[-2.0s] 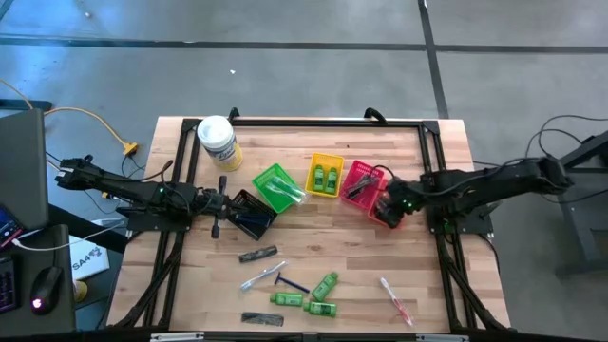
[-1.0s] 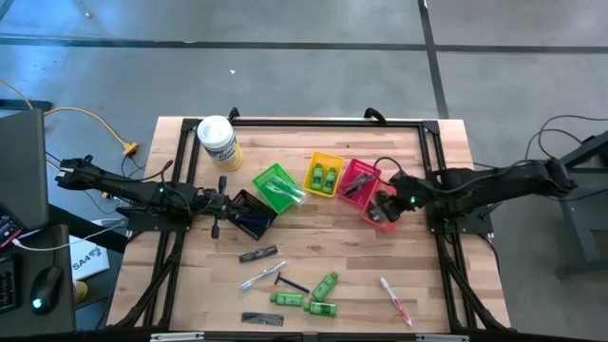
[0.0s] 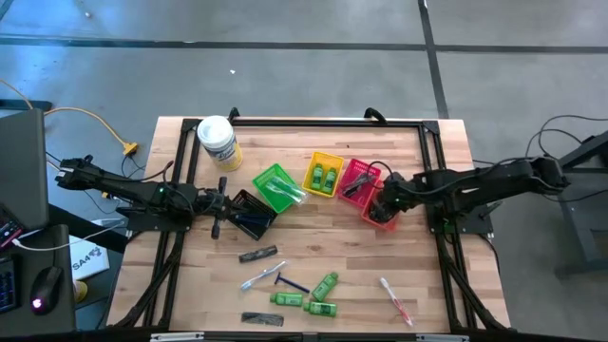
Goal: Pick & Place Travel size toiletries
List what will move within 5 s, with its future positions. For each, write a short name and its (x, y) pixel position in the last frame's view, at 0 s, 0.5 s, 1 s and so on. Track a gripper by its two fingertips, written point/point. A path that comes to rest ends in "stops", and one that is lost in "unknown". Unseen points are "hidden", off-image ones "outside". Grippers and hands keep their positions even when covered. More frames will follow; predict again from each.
robot's right gripper: (382, 206)/(387, 203) (379, 207)/(389, 200) (384, 201)/(392, 193) (388, 207)/(388, 206) (387, 214)/(387, 214) (368, 212)/(368, 211) (384, 220)/(384, 220) (388, 219)/(388, 219) (389, 223)/(389, 223) (357, 242)/(357, 240) (331, 280)/(325, 265)

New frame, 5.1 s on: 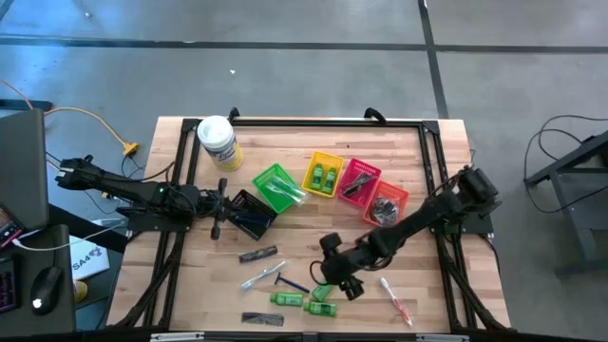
small green bottle: (325, 286) (325, 286) (321, 286) (318, 285) (317, 286) (317, 286) (320, 278) (327, 254) (350, 226) (371, 206) (345, 170)
robot's right gripper: (329, 283)/(322, 268) (329, 291)/(321, 276) (327, 288)/(321, 279) (321, 280)/(319, 277) (322, 285)/(314, 273) (323, 289)/(314, 275) (321, 284)/(315, 277) (330, 256)/(325, 248) (348, 232)/(345, 222) (368, 213)/(368, 203) (345, 176)/(346, 166)

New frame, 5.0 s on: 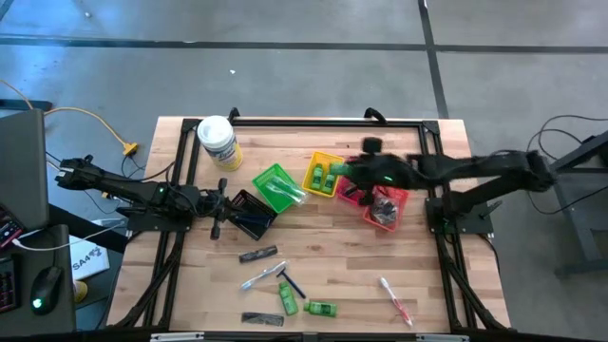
small green bottle: (345, 170) (328, 171) (321, 174) stops
robot's left gripper: (247, 213)/(247, 213) (247, 213)/(247, 213) (246, 214)/(246, 214) (246, 214)/(246, 214) (246, 214)/(246, 214) (248, 212)/(248, 212) (248, 212)/(248, 212) (248, 212)/(248, 212) (248, 213)/(248, 213) (255, 249)/(255, 249) (263, 270)/(263, 283)
robot's right gripper: (345, 176)/(346, 166) (326, 166)/(323, 158) (324, 171)/(318, 164) (327, 176)/(321, 169) (325, 174)/(318, 163) (339, 178)/(338, 173) (378, 210)/(378, 210) (395, 217)/(395, 216) (390, 215)/(390, 215) (389, 217)/(388, 216) (387, 219)/(387, 219)

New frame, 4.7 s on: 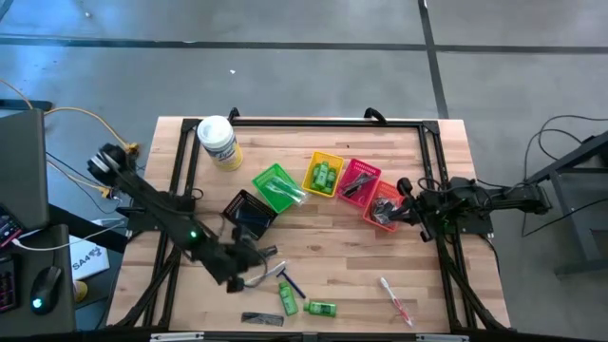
wrapped blue and white toothbrush: (264, 276) (264, 276) (264, 276) (265, 276) (266, 275) (264, 271) (257, 251) (252, 228) (233, 219) stops
robot's left gripper: (260, 261)/(260, 264) (265, 269)/(265, 285) (265, 266)/(266, 282) (265, 266)/(266, 280) (265, 274)/(265, 275) (267, 272)/(266, 273) (253, 254)/(253, 255) (251, 229)/(251, 230) (235, 222)/(235, 223) stops

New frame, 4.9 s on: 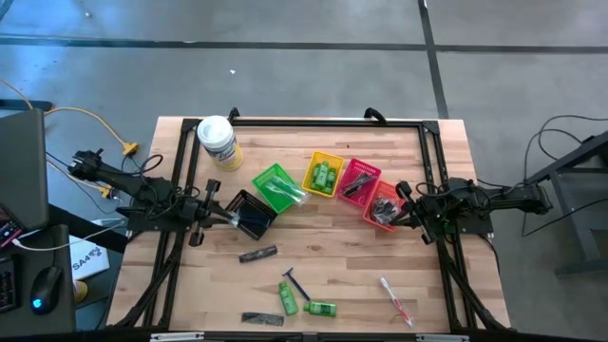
wrapped blue and white toothbrush: (233, 219) (234, 219) (234, 219) (234, 219) (243, 203) (251, 205) (257, 208) (266, 204) (277, 197) (287, 191) (286, 190)
robot's left gripper: (235, 222)/(235, 224) (236, 221)/(236, 222) (236, 221)/(236, 222) (236, 221)/(236, 222) (245, 205)/(245, 206) (252, 209)/(252, 210) (256, 207)/(256, 208) (256, 210)/(256, 212) (273, 199)/(272, 201) (291, 191)/(290, 192) (284, 185)/(283, 186)

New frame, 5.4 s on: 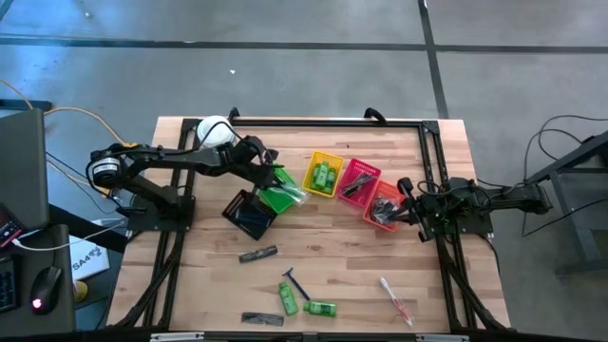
robot's left gripper: (284, 186)/(283, 187) (282, 193)/(281, 194) (285, 187)/(282, 194) (276, 191)/(274, 198) (252, 220)/(252, 220) (253, 233)/(253, 233) (253, 235)/(253, 235) (253, 235)/(253, 235) (253, 235)/(253, 235) (253, 235)/(253, 235) (252, 243)/(251, 245)

